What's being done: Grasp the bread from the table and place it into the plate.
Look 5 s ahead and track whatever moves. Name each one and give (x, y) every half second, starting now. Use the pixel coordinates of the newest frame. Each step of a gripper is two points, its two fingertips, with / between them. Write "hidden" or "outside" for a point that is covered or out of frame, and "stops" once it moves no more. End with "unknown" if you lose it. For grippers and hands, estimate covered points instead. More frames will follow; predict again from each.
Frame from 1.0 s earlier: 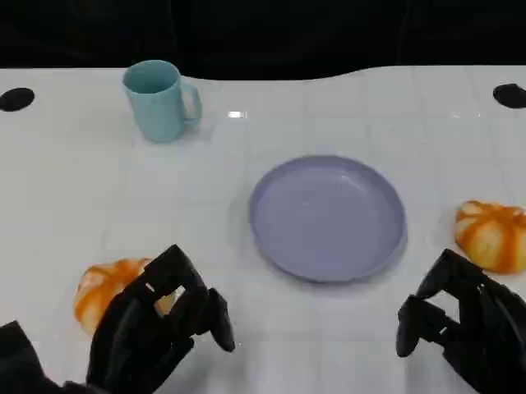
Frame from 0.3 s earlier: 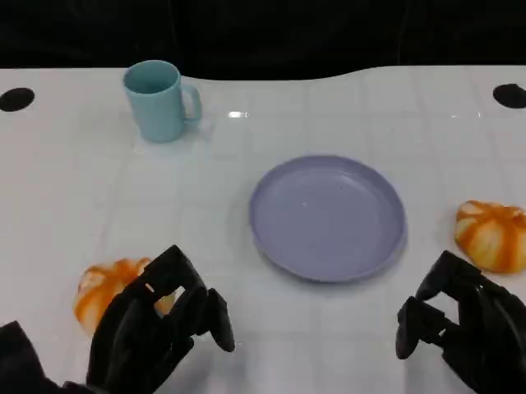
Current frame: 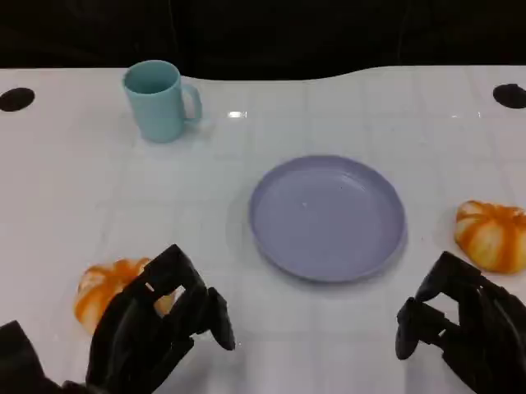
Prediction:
orange striped bread bun: (124, 300) (124, 300) (124, 300) (124, 300) (124, 300) (133, 293) (145, 285) (164, 241) (212, 201) (263, 188) (313, 181)
left gripper: (219, 309)/(232, 349) (226, 307)/(239, 238) (187, 321)/(208, 214) (151, 330)/(184, 229) (120, 330)/(161, 254) (122, 318)/(155, 265) (161, 306)/(165, 264) (183, 260)/(180, 221) (228, 222)/(225, 181) (269, 211)/(278, 171) (307, 206)/(330, 167)

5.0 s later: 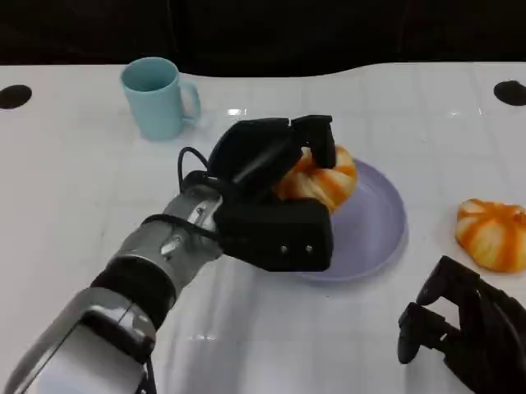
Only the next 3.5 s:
orange striped bread bun: (313, 181) (320, 192) (301, 230) stops
left gripper: (307, 206)/(330, 167) (316, 209)/(345, 181) (312, 227)/(351, 163) (315, 229)/(350, 153) (302, 233)/(334, 158) (277, 246)/(309, 197) (248, 280)/(261, 262) (231, 320)/(248, 349)

